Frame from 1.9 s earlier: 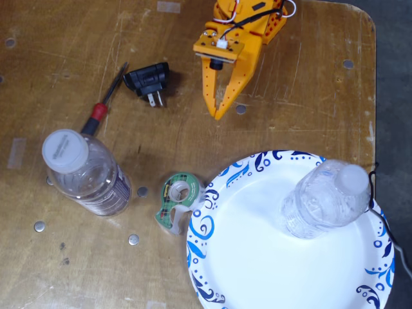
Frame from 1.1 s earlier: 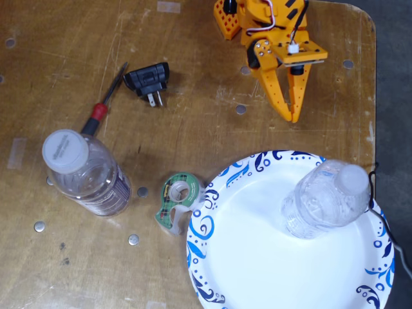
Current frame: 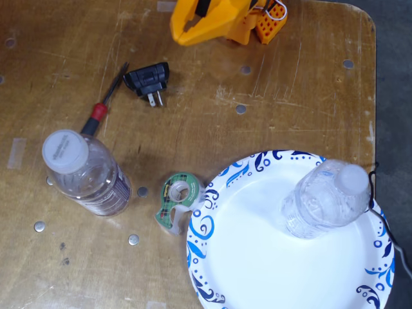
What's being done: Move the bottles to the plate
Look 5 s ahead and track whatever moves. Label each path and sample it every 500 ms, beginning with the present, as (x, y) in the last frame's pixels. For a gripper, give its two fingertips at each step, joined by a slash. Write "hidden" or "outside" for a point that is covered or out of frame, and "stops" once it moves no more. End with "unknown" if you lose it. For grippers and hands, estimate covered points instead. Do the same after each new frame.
clear bottle with dark label: (88, 174) (88, 174) (88, 174) (88, 174) (87, 174) (86, 173) (73, 173) (212, 183) (258, 212) (261, 240) (246, 236)
gripper: (180, 32)/(180, 31) (137, 81)/(135, 81) (98, 153)/(58, 135) (70, 173)/(33, 149) (73, 179)/(38, 156) (68, 178)/(52, 166) (57, 171)/(40, 160) (214, 178)/(180, 177) (283, 227)/(249, 227) (295, 248)/(264, 250) (273, 239)/(245, 240)

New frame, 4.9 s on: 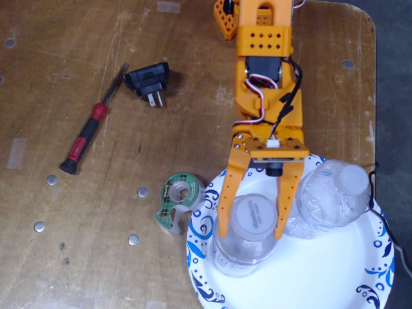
clear bottle with dark label: (245, 236) (247, 236) (254, 233) (266, 229) (271, 230) stops
gripper: (276, 240)/(248, 241) (271, 239)/(243, 240) (298, 242)/(265, 245) (294, 242)/(257, 245) (317, 238)/(256, 248) (323, 202)/(269, 216) (241, 143)/(241, 143) (228, 116)/(228, 116) (229, 118)/(229, 118) stops

